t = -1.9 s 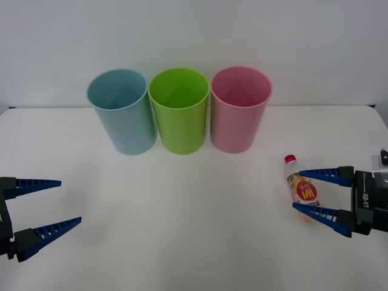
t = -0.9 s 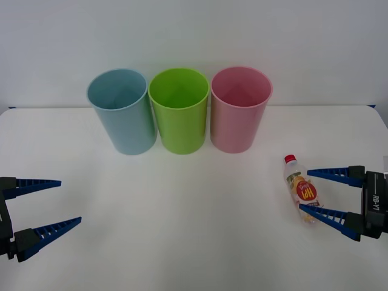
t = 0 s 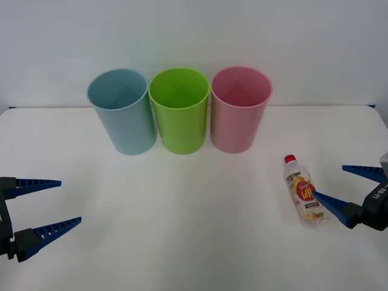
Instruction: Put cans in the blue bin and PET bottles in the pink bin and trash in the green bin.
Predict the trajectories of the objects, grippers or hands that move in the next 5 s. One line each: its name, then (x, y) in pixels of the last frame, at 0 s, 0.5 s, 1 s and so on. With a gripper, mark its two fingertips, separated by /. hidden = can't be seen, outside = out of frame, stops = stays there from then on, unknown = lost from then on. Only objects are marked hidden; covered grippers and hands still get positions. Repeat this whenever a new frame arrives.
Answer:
PET bottle with red cap: (303, 191) (303, 191) (303, 191) (303, 191) (303, 191) (303, 191) (303, 191) (304, 191) (304, 191) (298, 183) (294, 166)
robot's right gripper: (315, 192)/(343, 168) (325, 200)/(359, 186) (322, 202)/(358, 188) (310, 202)/(343, 190) (301, 204)/(335, 193) (294, 199)/(326, 189) (287, 199)/(318, 191) (285, 198)/(316, 190) (294, 197)/(306, 193) (290, 192)/(300, 189) (280, 172)/(287, 169)

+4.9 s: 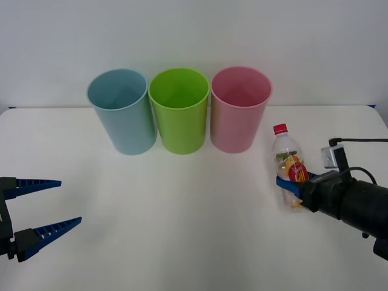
PET bottle with red cap: (290, 170) (304, 155) (308, 120) (311, 83) (283, 39) (265, 32) (248, 29) (244, 42) (241, 58) (242, 108) (241, 122)
robot's right gripper: (280, 177)/(287, 174) (288, 163)/(294, 158) (301, 145)/(305, 138) (290, 100)/(294, 94) (263, 53)/(270, 50) (244, 40)/(253, 38) (235, 36)/(244, 34) (231, 55)/(240, 53) (223, 58)/(246, 52) (222, 59)/(248, 51) (222, 49)/(248, 41)

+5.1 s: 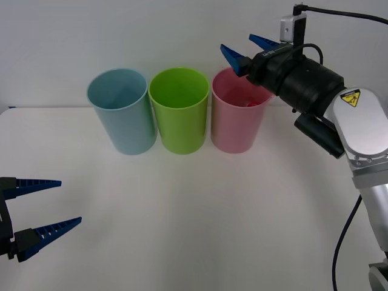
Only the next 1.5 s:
robot's right gripper: (224, 46)/(249, 37) (270, 74)/(292, 59) (315, 143)/(339, 123) (344, 196)/(371, 174)

